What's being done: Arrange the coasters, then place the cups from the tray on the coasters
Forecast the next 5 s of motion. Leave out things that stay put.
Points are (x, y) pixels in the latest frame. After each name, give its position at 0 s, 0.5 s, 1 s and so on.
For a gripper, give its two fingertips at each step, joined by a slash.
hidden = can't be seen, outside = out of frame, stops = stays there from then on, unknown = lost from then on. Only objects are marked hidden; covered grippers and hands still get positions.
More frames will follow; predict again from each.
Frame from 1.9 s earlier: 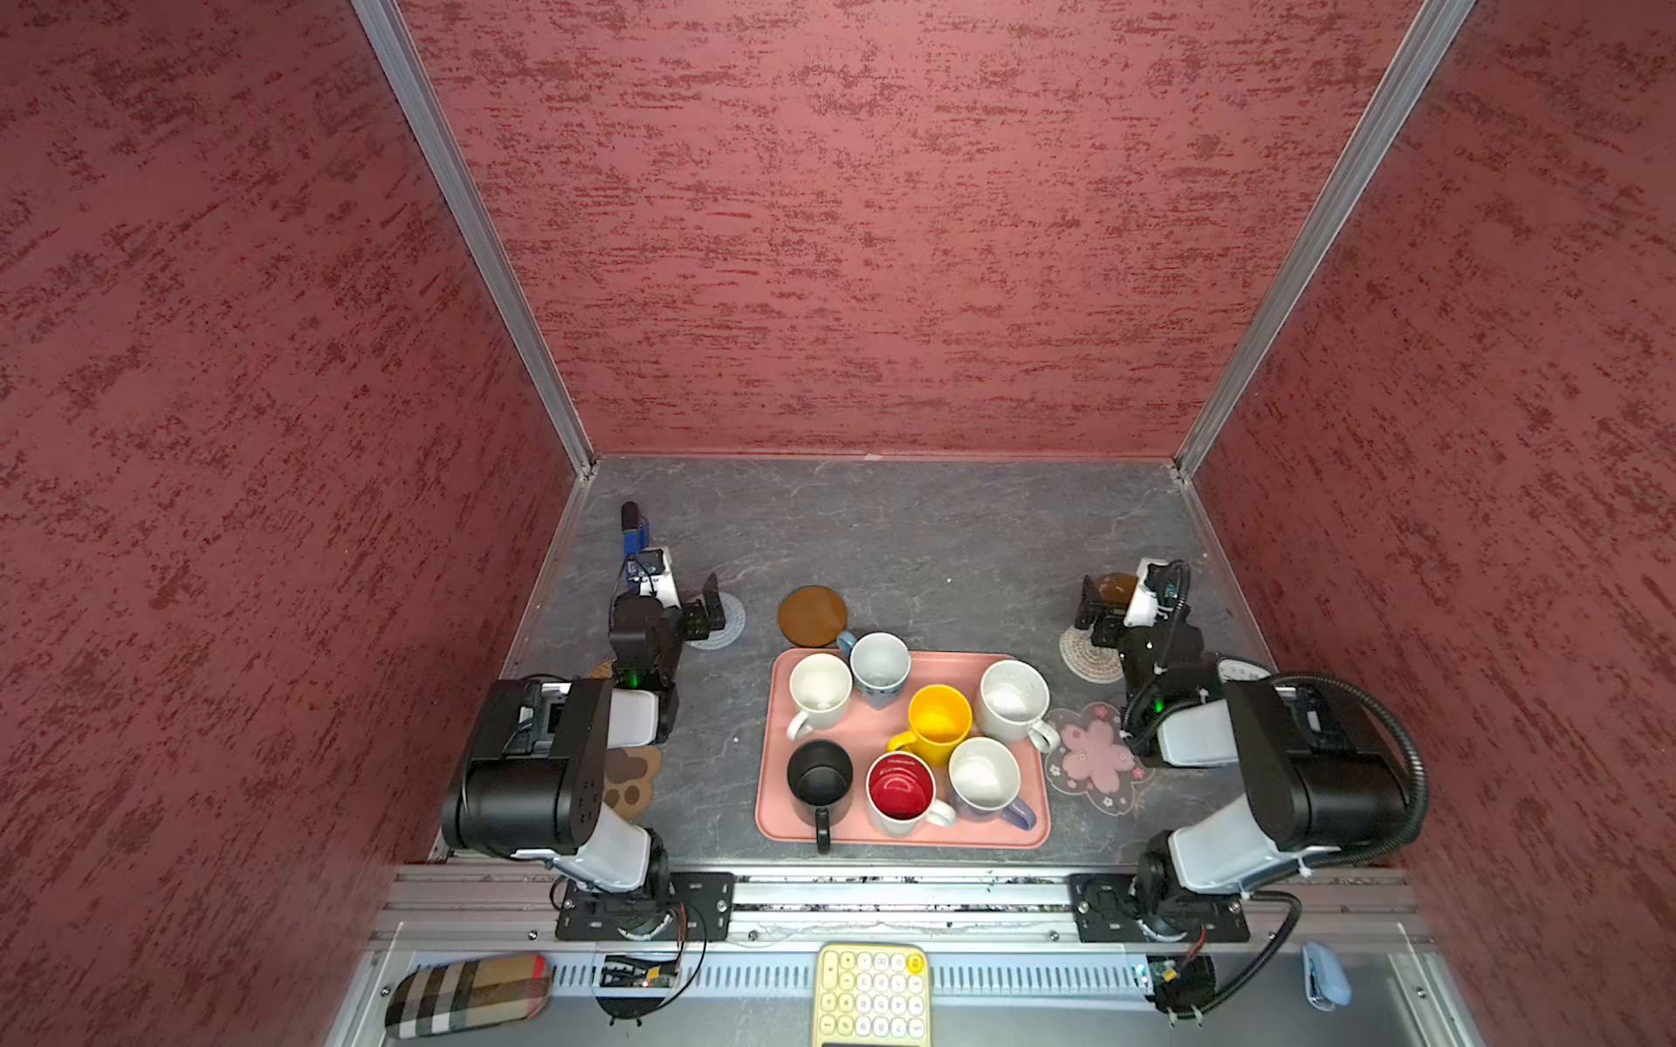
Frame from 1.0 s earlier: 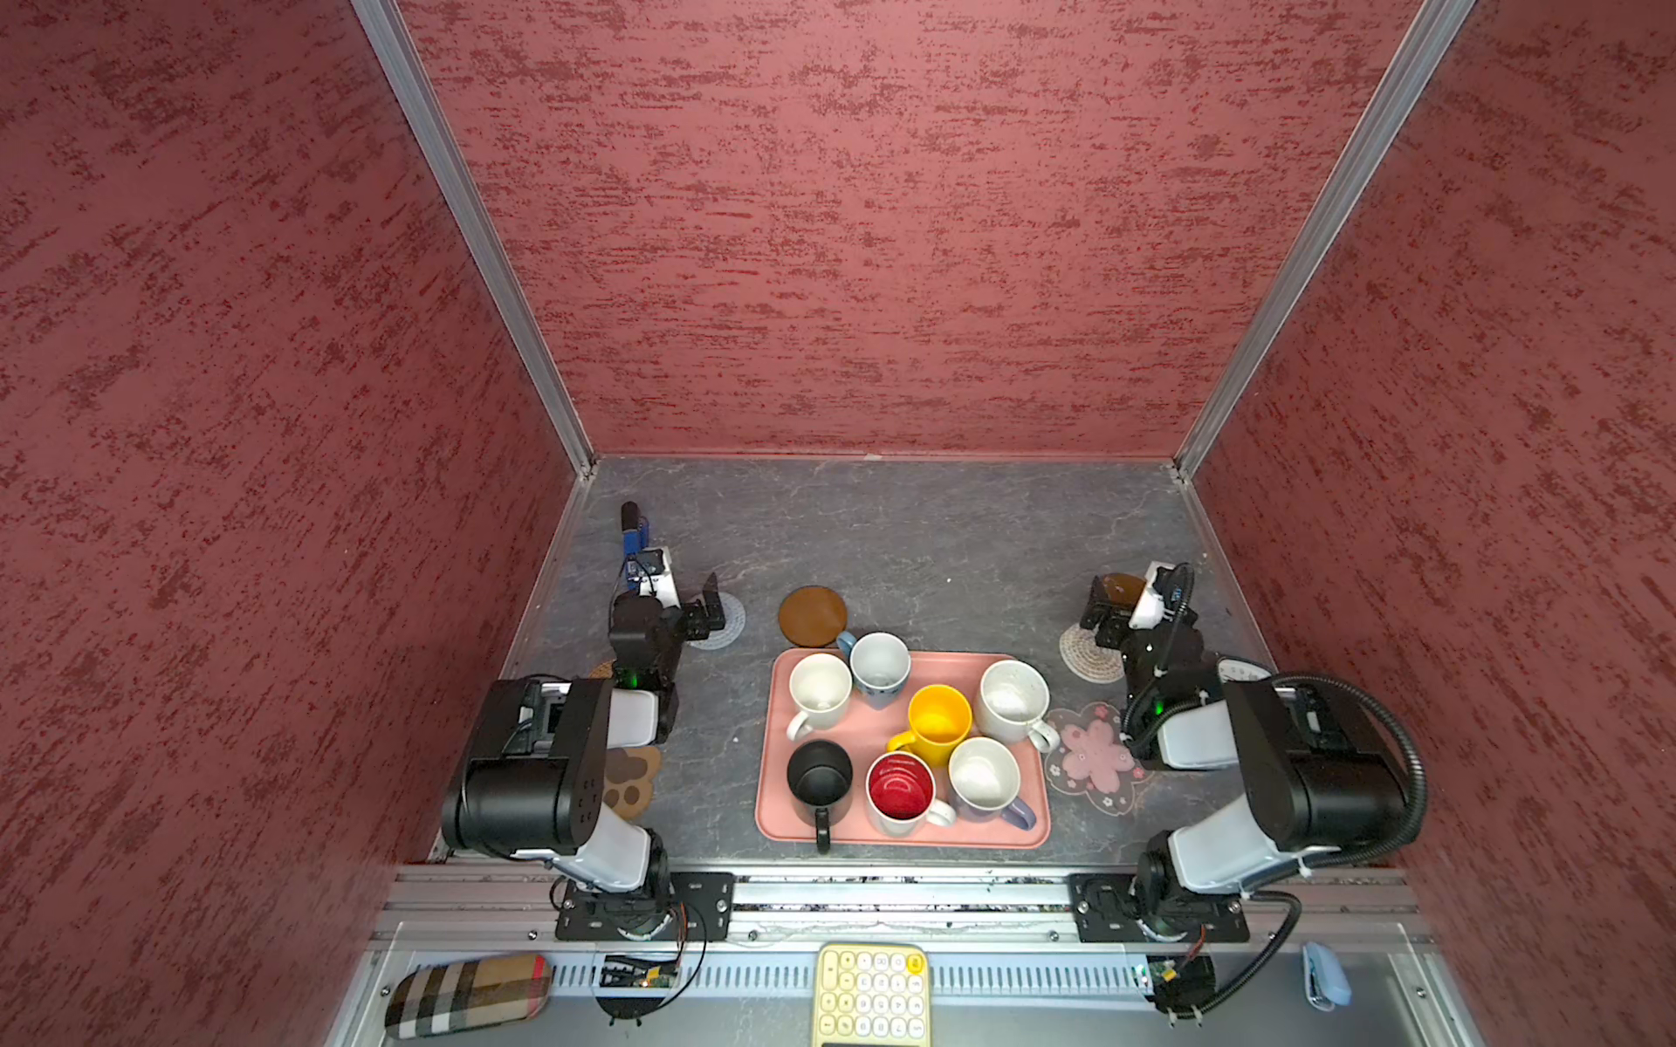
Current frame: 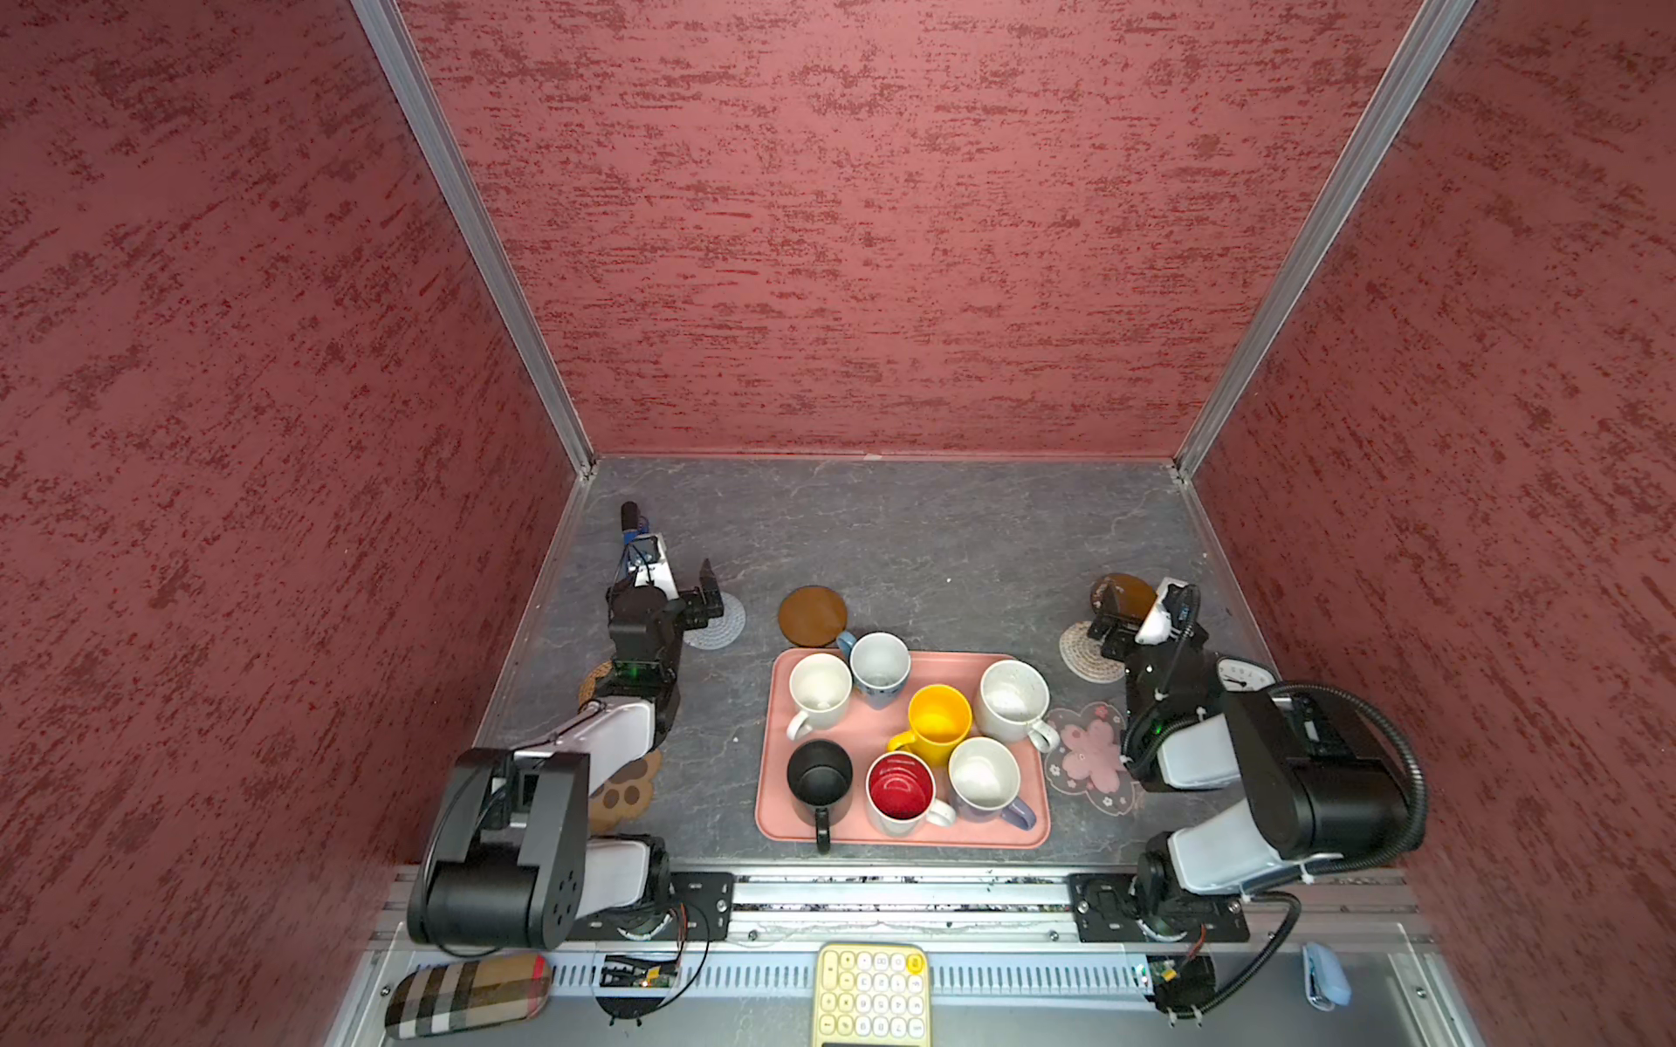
round light gray coaster: (710, 620) (710, 620) (710, 620) (710, 620) (710, 620) (712, 613) (714, 604) (717, 594) (711, 565) (704, 541) (704, 539)
robot's left gripper: (642, 572)/(706, 563) (624, 532)/(700, 518) (629, 553)/(708, 538) (686, 602)/(706, 596) (716, 616)/(716, 616) (708, 608)/(721, 603) (701, 618)/(721, 611) (705, 602)/(727, 594) (700, 546)/(723, 537) (695, 540)/(730, 528) (691, 480)/(752, 467)
robot's right gripper: (1114, 590)/(1178, 608) (1166, 508)/(1234, 536) (1106, 535)/(1163, 549) (1035, 545)/(1071, 551) (1017, 538)/(1056, 546) (1024, 533)/(1065, 542) (1026, 539)/(1068, 549) (1027, 537)/(1070, 548) (1026, 536)/(1069, 547) (1022, 540)/(1067, 550) (1015, 520)/(1061, 528)

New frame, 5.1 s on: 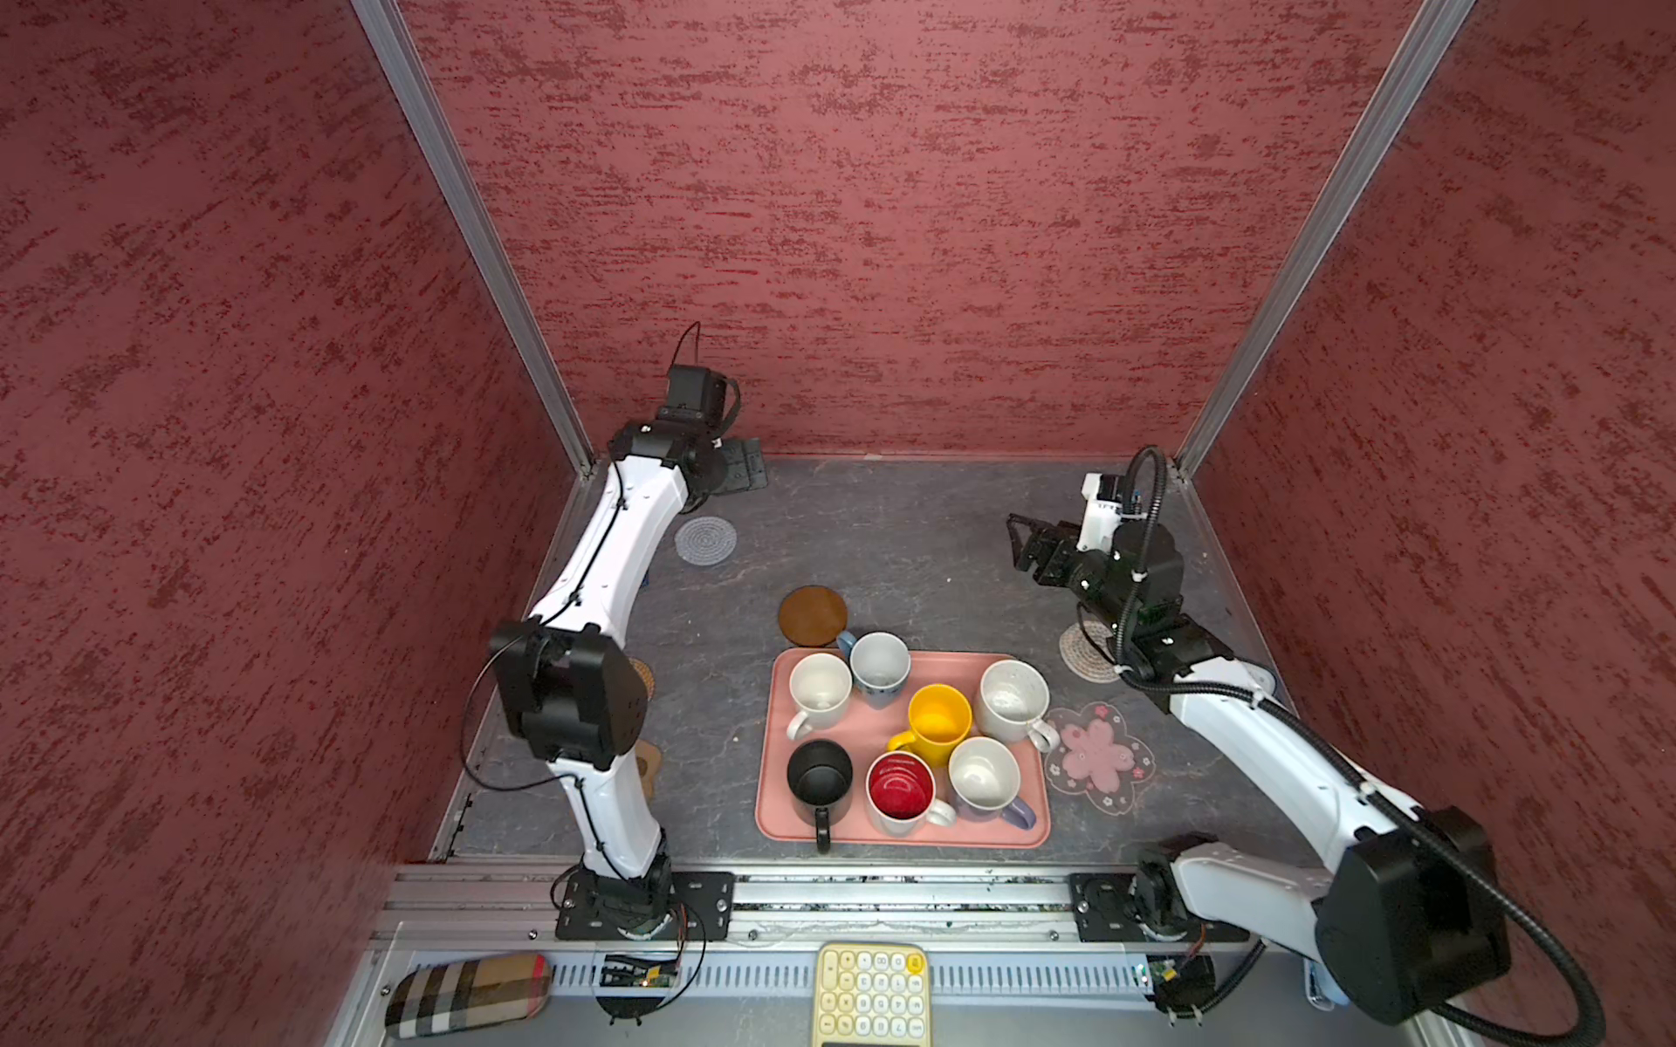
round tan woven coaster: (618, 691) (618, 691) (618, 691) (618, 691) (618, 691) (618, 691) (632, 679) (677, 638) (735, 589) (805, 553) (850, 542)
robot's left gripper: (686, 485)/(751, 471) (629, 617)/(697, 585) (606, 720)/(659, 675) (606, 723)/(638, 688) (598, 692)/(622, 666) (600, 699)/(623, 675) (616, 689)/(637, 670) (673, 637)/(693, 622) (722, 588)/(742, 575) (799, 550)/(818, 539) (846, 542)/(866, 531)
robot's right gripper: (1010, 519)/(1057, 526) (970, 539)/(1021, 542) (941, 568)/(989, 568) (939, 573)/(981, 572) (931, 571)/(972, 569) (926, 564)/(967, 562) (927, 566)/(969, 563) (927, 567)/(970, 563) (936, 564)/(979, 561) stops

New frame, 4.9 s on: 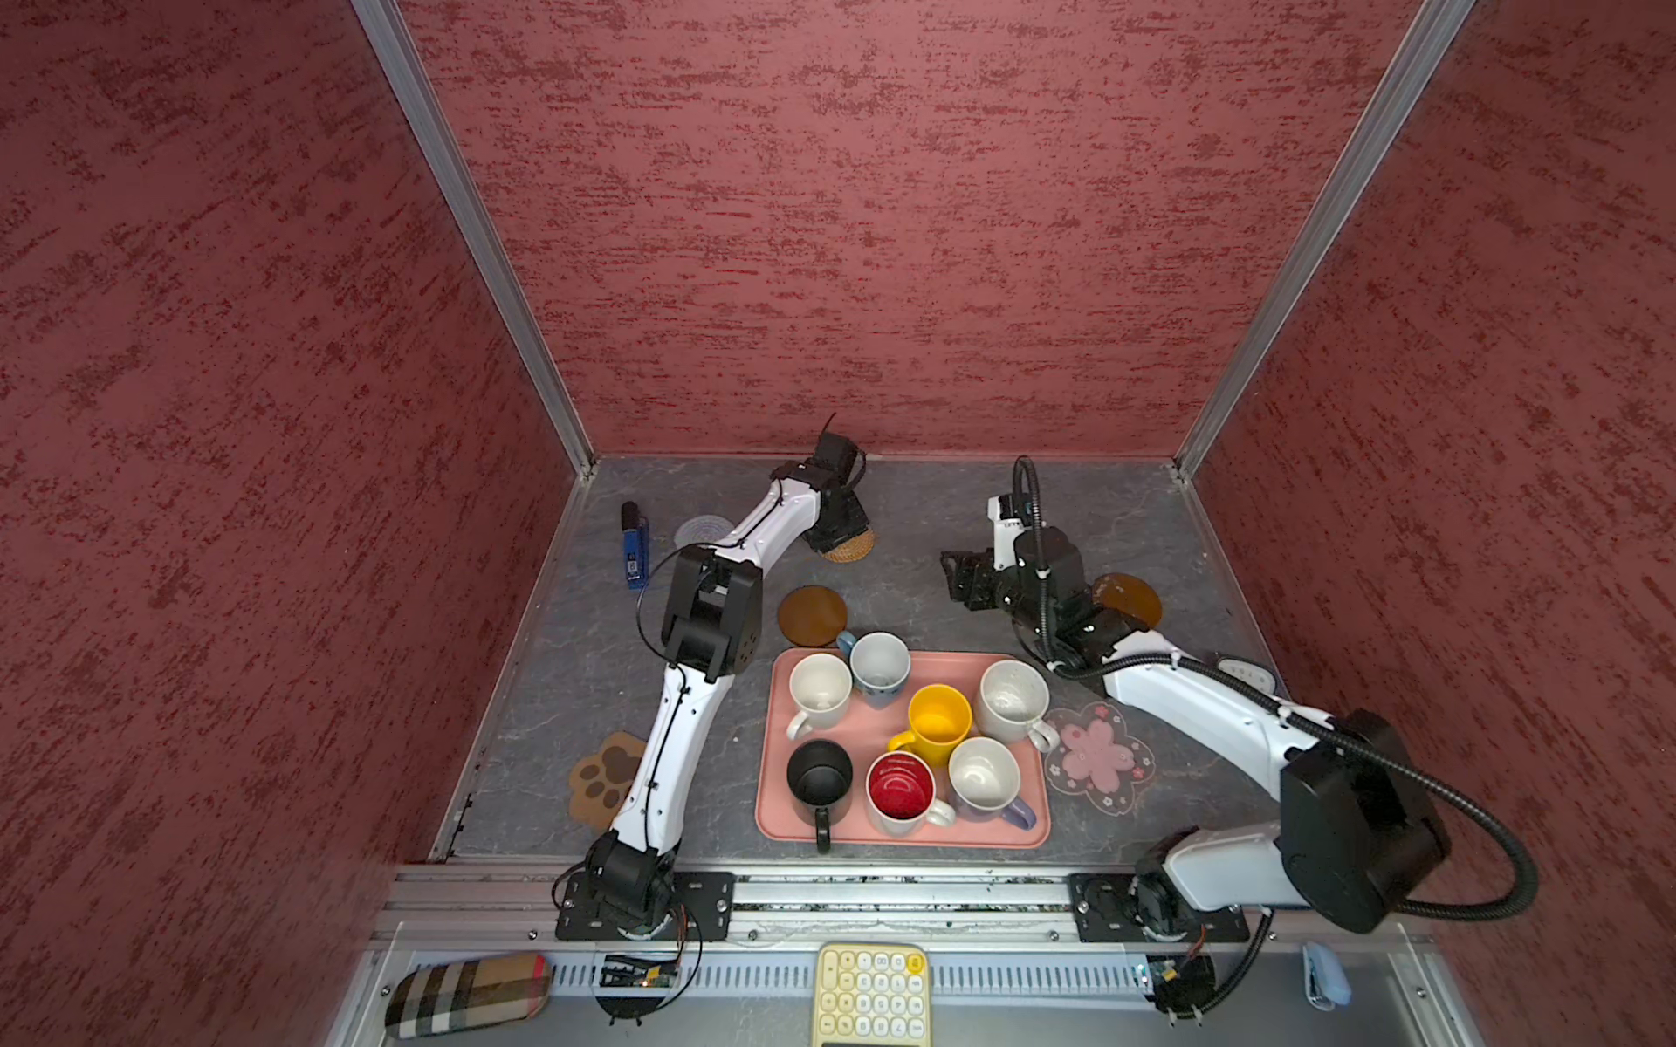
round tan woven coaster: (846, 542) (880, 544) (892, 544) (901, 544) (901, 544) (901, 544) (901, 544) (901, 544) (901, 544) hidden (901, 544)
robot's left gripper: (838, 542)/(858, 531) (874, 545)/(894, 534) (895, 549)/(916, 538) (897, 539)/(926, 523) (870, 515)/(924, 491) (767, 569)/(822, 537) (676, 638)/(731, 596) (623, 725)/(677, 673) (601, 779)/(645, 714) (594, 802)/(625, 731) (593, 812)/(615, 739)
robot's right gripper: (945, 556)/(987, 553) (947, 559)/(989, 557) (955, 551)/(998, 549) (964, 547)/(1005, 546) (964, 548)/(1006, 548) (927, 560)/(975, 557) (870, 574)/(919, 567) (848, 587)/(897, 577) (831, 584)/(880, 573) stops

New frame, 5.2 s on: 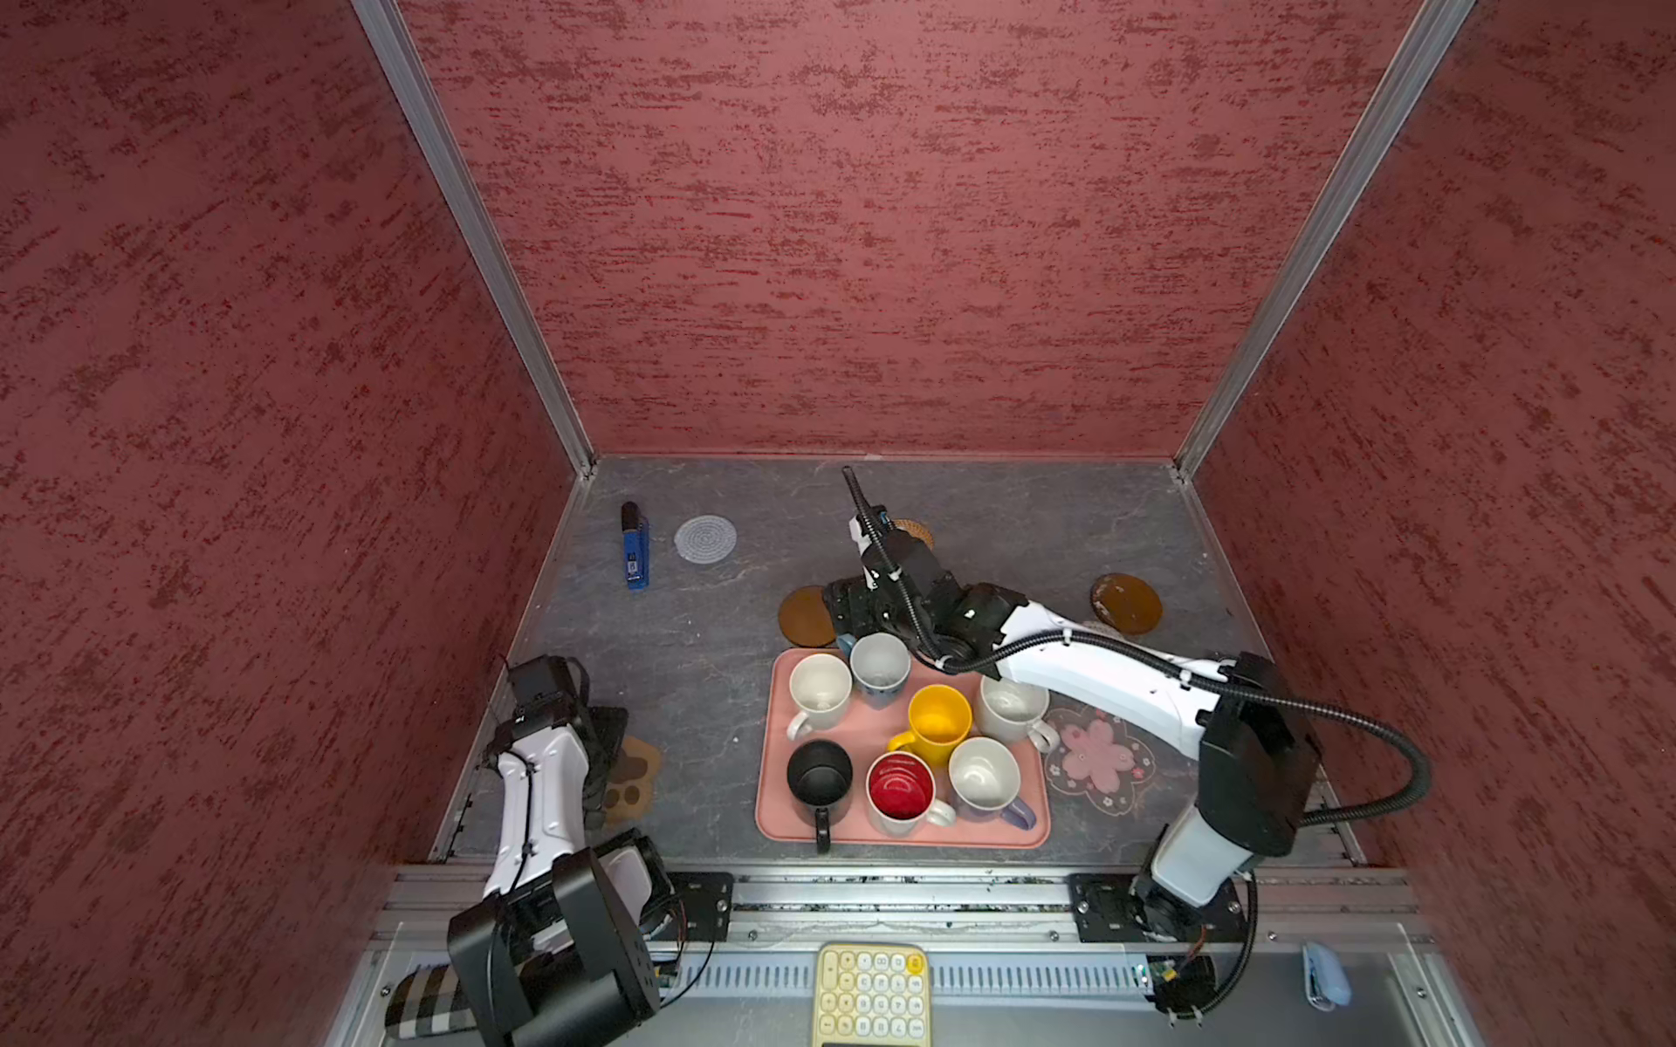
brown paw-shaped coaster: (613, 780) (613, 780) (613, 780) (613, 780) (616, 776) (636, 753) (676, 722) (707, 701) hidden hidden hidden
robot's left gripper: (592, 813)/(611, 739) (592, 813)/(609, 739) (584, 811)/(603, 736) (583, 820)/(600, 745) (582, 817)/(600, 744) (596, 776)/(621, 709) (640, 738)/(667, 676) (662, 691)/(698, 636) (668, 715)/(720, 669) (681, 752)/(729, 713) (678, 764)/(721, 737)
robot's right gripper: (825, 594)/(874, 582) (823, 594)/(872, 582) (821, 593)/(870, 580) (822, 595)/(872, 581) (824, 602)/(874, 587) (828, 604)/(878, 589) (858, 609)/(908, 596) (887, 600)/(937, 588) (898, 605)/(949, 590) (909, 618)/(960, 602) (910, 620)/(960, 603)

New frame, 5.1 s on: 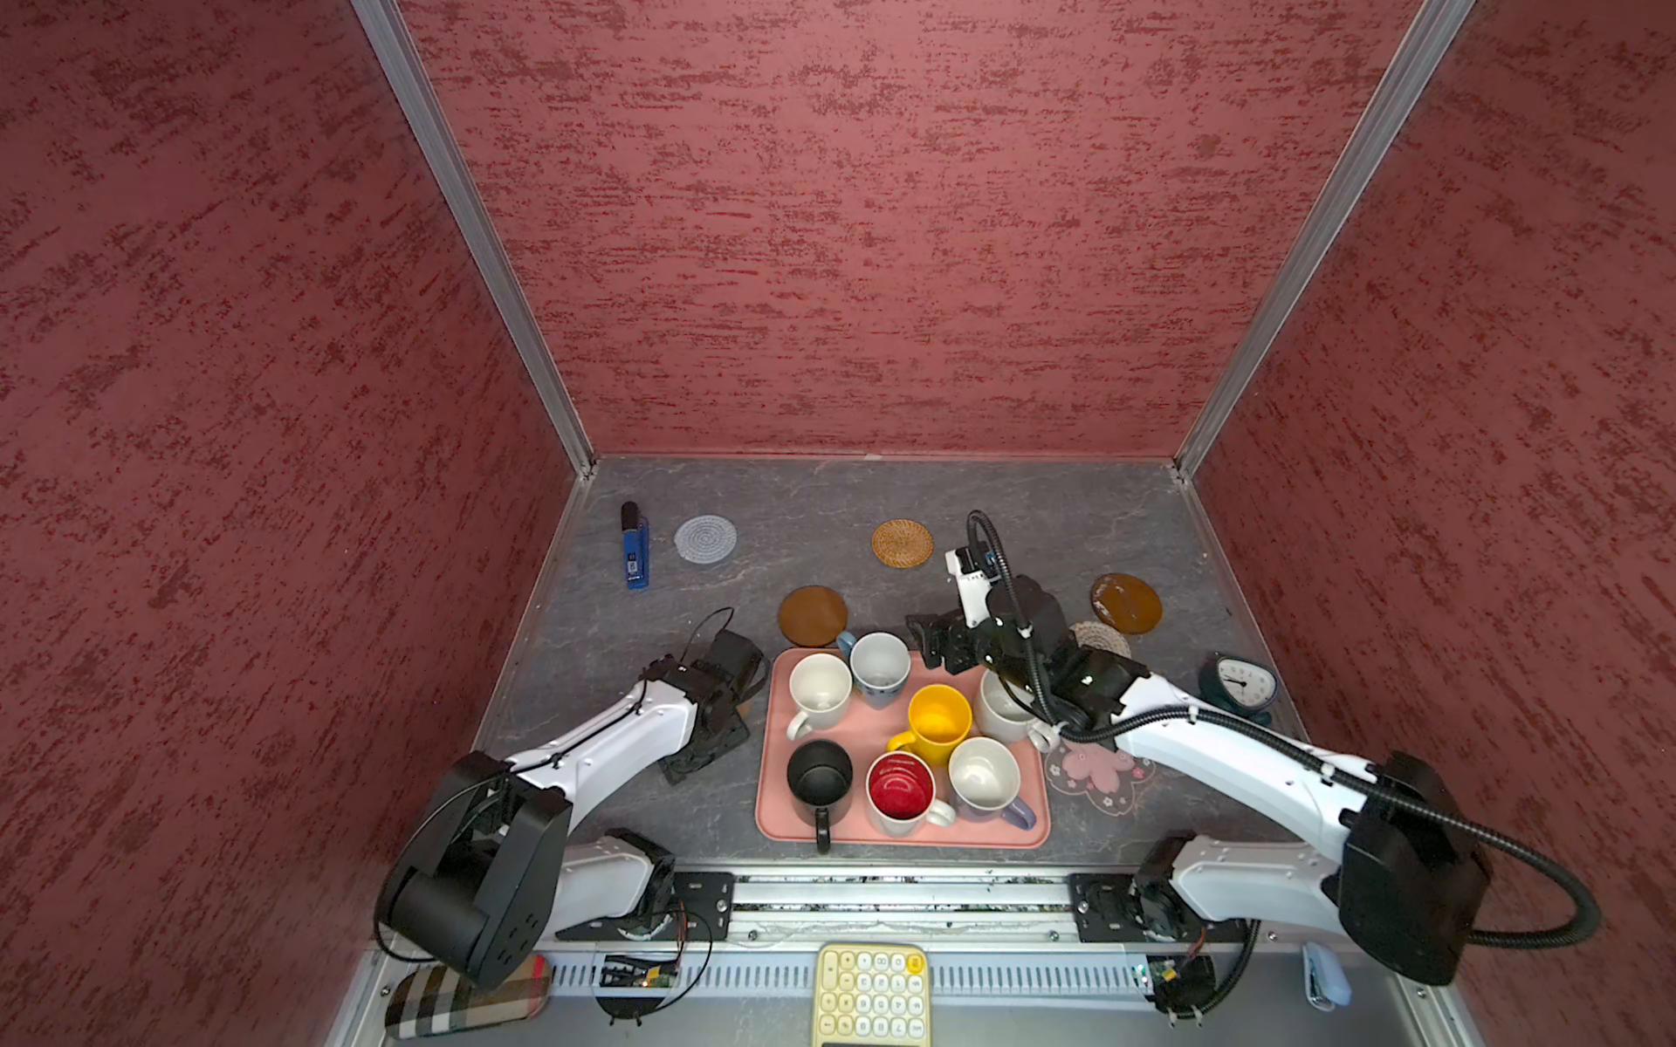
brown paw-shaped coaster: hidden hidden hidden hidden hidden (733, 610) (733, 610) (733, 610) (769, 582) (808, 555) (833, 541)
robot's left gripper: (678, 764)/(722, 738) (695, 739)/(743, 714) (707, 702)/(753, 681) (734, 659)/(779, 642) (750, 639)/(796, 624) (718, 651)/(767, 630) (699, 659)/(741, 635) (702, 639)/(736, 617) (733, 605)/(765, 585) (778, 568)/(807, 549) (806, 556)/(835, 538)

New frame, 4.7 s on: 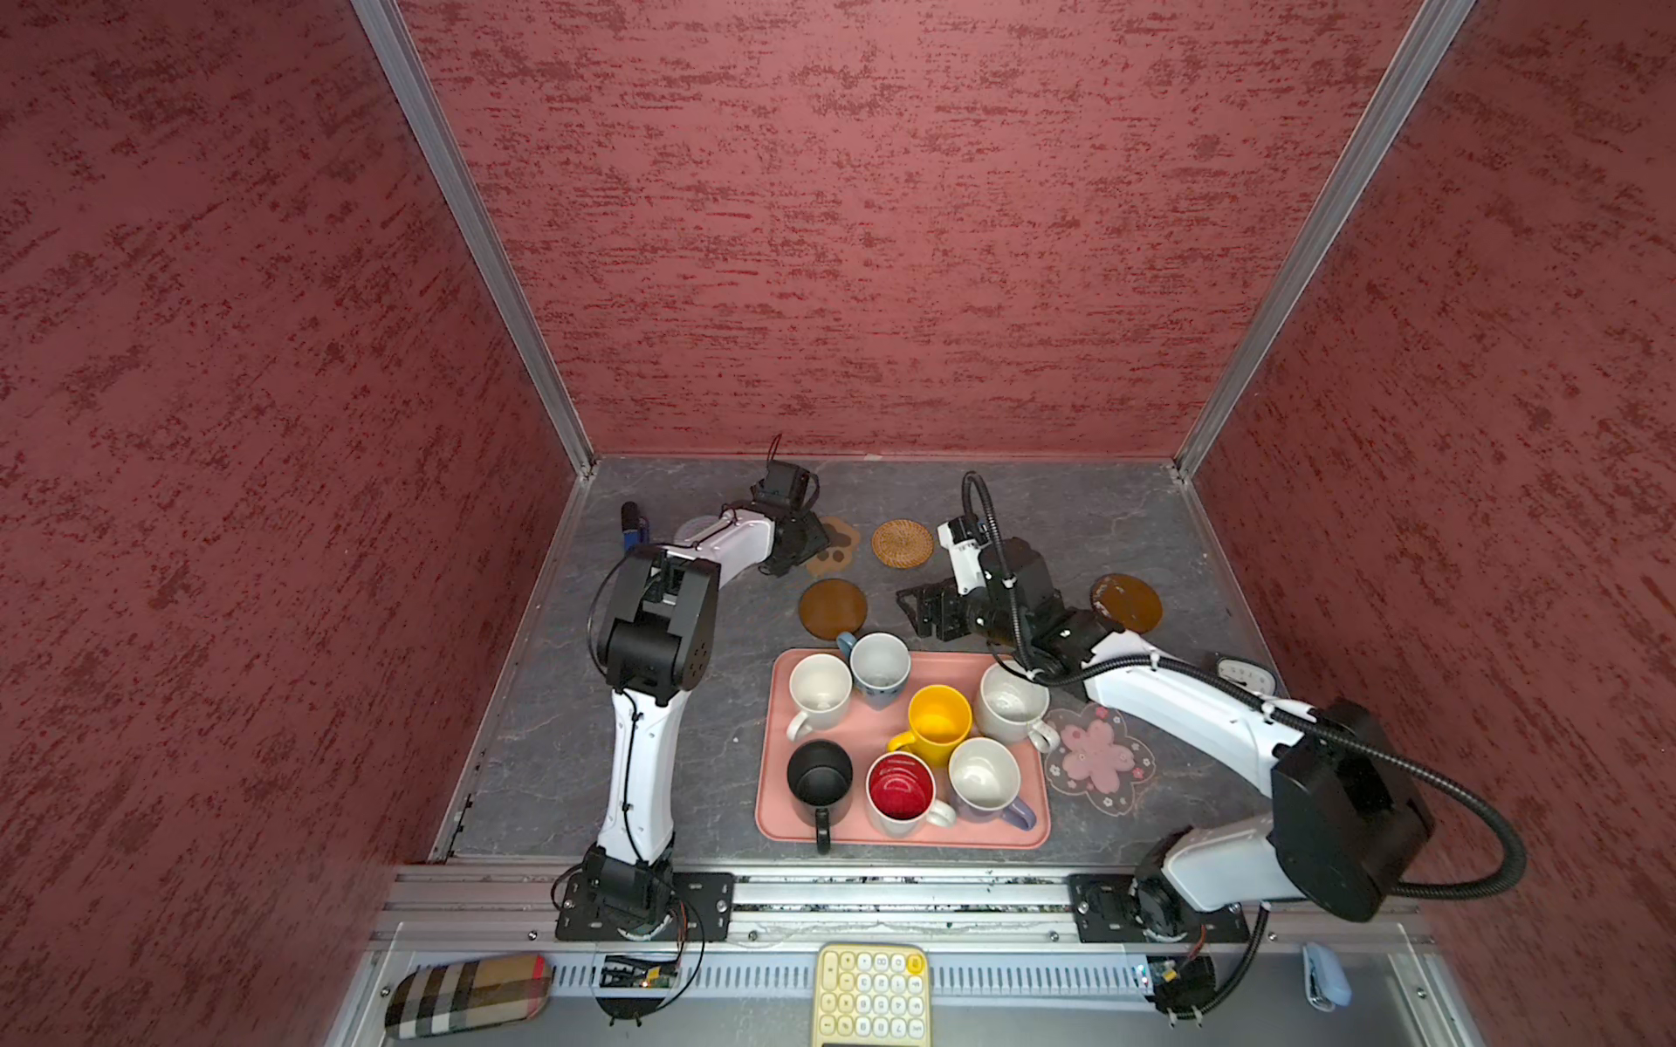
robot's left gripper: (793, 560)/(822, 541) (809, 555)/(838, 537) (793, 559)/(832, 539) (795, 563)/(839, 551) (813, 580)/(853, 573) (819, 578)/(853, 573) (820, 596)/(851, 592) (799, 590)/(829, 590) (757, 579)/(786, 576) (755, 565)/(795, 554) (771, 585)/(812, 575)
robot's right gripper: (900, 595)/(946, 584) (905, 597)/(951, 587) (912, 596)/(958, 587) (927, 588)/(975, 580) (928, 587)/(978, 580) (935, 540)/(988, 532) (927, 534)/(977, 529) (923, 527)/(972, 522) (915, 528)/(960, 525) (898, 528)/(940, 526) (883, 548)/(923, 547)

